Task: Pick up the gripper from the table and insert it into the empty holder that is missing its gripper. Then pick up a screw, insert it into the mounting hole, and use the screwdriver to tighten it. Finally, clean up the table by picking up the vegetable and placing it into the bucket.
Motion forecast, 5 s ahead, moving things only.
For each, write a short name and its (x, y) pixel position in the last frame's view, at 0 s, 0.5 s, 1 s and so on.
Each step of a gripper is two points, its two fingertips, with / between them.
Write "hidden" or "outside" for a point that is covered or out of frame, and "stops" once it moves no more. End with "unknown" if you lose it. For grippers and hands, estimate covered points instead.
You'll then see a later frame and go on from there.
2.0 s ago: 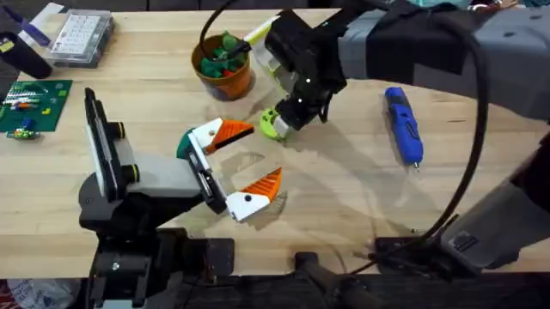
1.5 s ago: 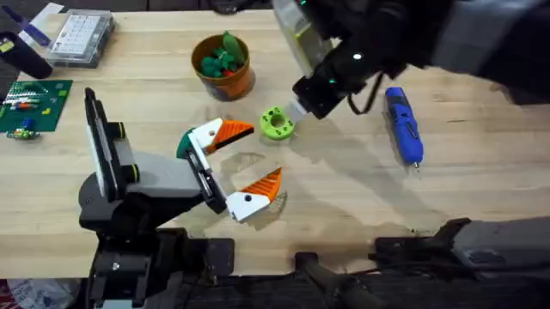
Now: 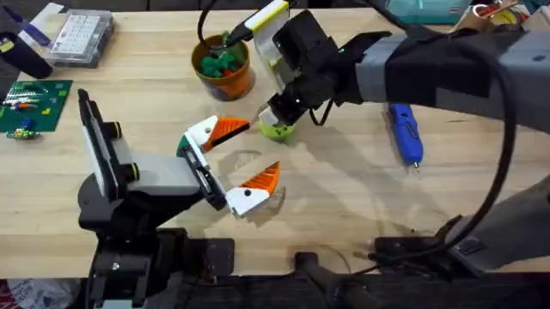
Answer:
robot's right gripper: (267, 114)/(277, 105) (268, 113)/(276, 106) (266, 118)/(274, 110) (266, 117)/(273, 110) (268, 112)/(269, 111) (268, 111)/(268, 111) (271, 113)/(271, 113) (267, 97)/(267, 97) (267, 80)/(267, 80) (244, 78)/(244, 78) (212, 103)/(212, 103)

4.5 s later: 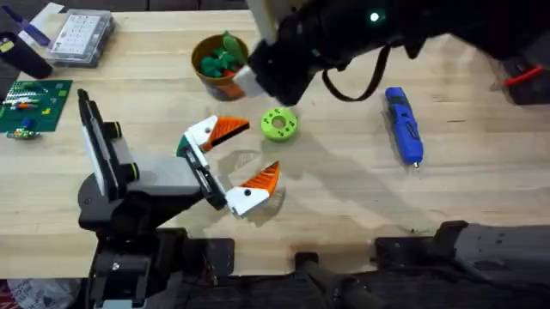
robot's right gripper: (244, 78)/(244, 78) (212, 103)/(212, 103) (203, 109)/(203, 109) (202, 113)/(202, 113) (203, 122)/(203, 122) (203, 122)/(203, 122) (200, 120)/(200, 120) (201, 122)/(201, 122) (203, 124)/(203, 124) (207, 125)/(207, 125) (208, 126)/(208, 126)

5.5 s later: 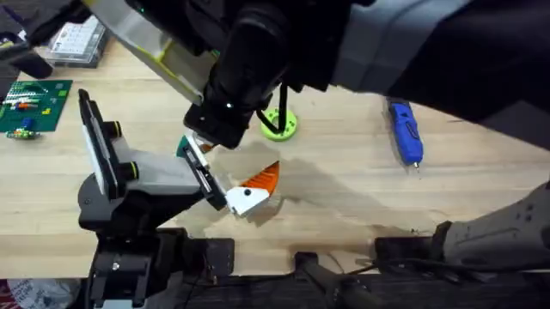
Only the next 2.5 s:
robot's right gripper: (208, 128)/(208, 128) (204, 127)/(204, 127) (196, 140)/(215, 107) (195, 140)/(222, 96) stops

